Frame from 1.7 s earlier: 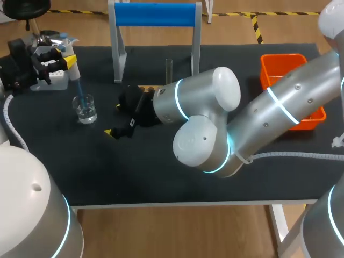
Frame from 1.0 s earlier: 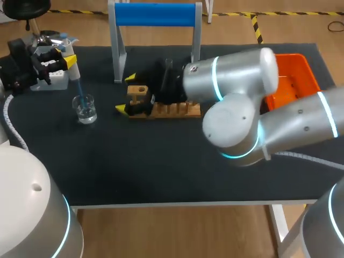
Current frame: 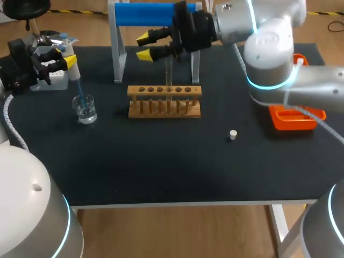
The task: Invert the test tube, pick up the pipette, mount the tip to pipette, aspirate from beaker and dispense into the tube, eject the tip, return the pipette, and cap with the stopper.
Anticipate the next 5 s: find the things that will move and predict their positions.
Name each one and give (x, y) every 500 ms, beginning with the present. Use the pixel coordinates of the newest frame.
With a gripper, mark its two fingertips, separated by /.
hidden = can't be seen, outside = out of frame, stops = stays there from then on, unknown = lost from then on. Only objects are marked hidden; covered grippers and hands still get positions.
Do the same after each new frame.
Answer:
robot's right gripper: (135, 56)/(135, 45) (117, 38)/(117, 38) (100, 40)/(100, 40) (91, 36)/(91, 36) (80, 31)/(80, 31) (66, 27)/(66, 27) (59, 27)/(59, 27) (54, 30)/(54, 30) (53, 34)/(53, 34) (54, 37)/(54, 37) (57, 43)/(57, 43)

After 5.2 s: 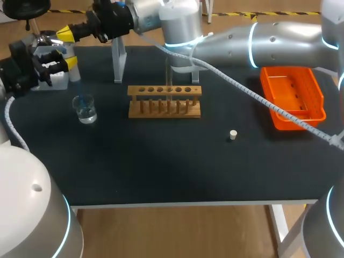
robot's right gripper: (56, 38)/(56, 37) (88, 36)/(82, 23) (138, 53)/(131, 37) (167, 59)/(163, 41) (176, 66)/(174, 48) (180, 76)/(177, 57) (174, 84)/(172, 65) (169, 86)/(167, 67) (165, 88)/(163, 69) stops

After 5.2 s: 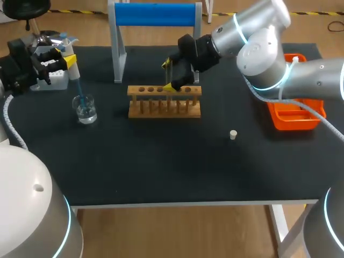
white pipette with blue tip: (71, 65) (70, 60) (81, 44) (106, 22) (135, 5) (156, 2) (161, 2) (165, 2) (169, 2) (167, 3) (165, 4)
robot's left gripper: (71, 51)/(75, 55) (70, 45)/(74, 50) (77, 30)/(81, 35) (108, 5)/(111, 11) outside outside outside outside outside outside outside

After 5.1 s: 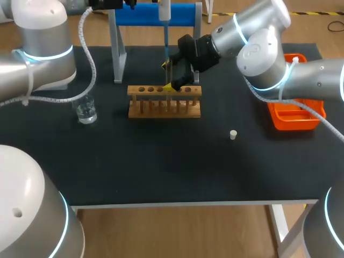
white pipette with blue tip: (164, 4) (164, 3) (168, 5) (167, 8) (165, 7) (164, 8) (165, 11) (165, 13) (166, 15) (165, 17) (164, 19)
robot's left gripper: outside outside outside outside outside outside outside outside/(171, 1) outside/(171, 4) (169, 1)/(171, 5) (168, 3)/(170, 7)

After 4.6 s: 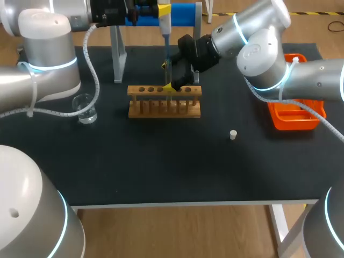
white pipette with blue tip: (165, 18) (164, 20) (165, 21) (168, 21) (169, 23) (170, 23) (170, 24) stops
robot's left gripper: (169, 1)/(171, 6) (168, 3)/(170, 8) (169, 6)/(171, 11) (173, 5)/(175, 11) (175, 7)/(176, 13) (175, 7)/(177, 13) (175, 8)/(176, 13) stops

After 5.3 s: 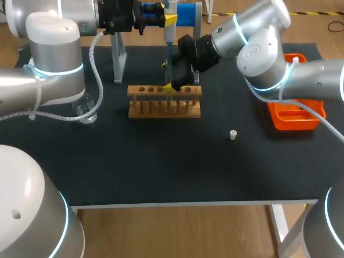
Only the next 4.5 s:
robot's right gripper: (163, 89)/(162, 70) (168, 88)/(168, 69) (192, 84)/(193, 63) (208, 55)/(209, 31) (211, 14)/outside outside outside outside outside outside

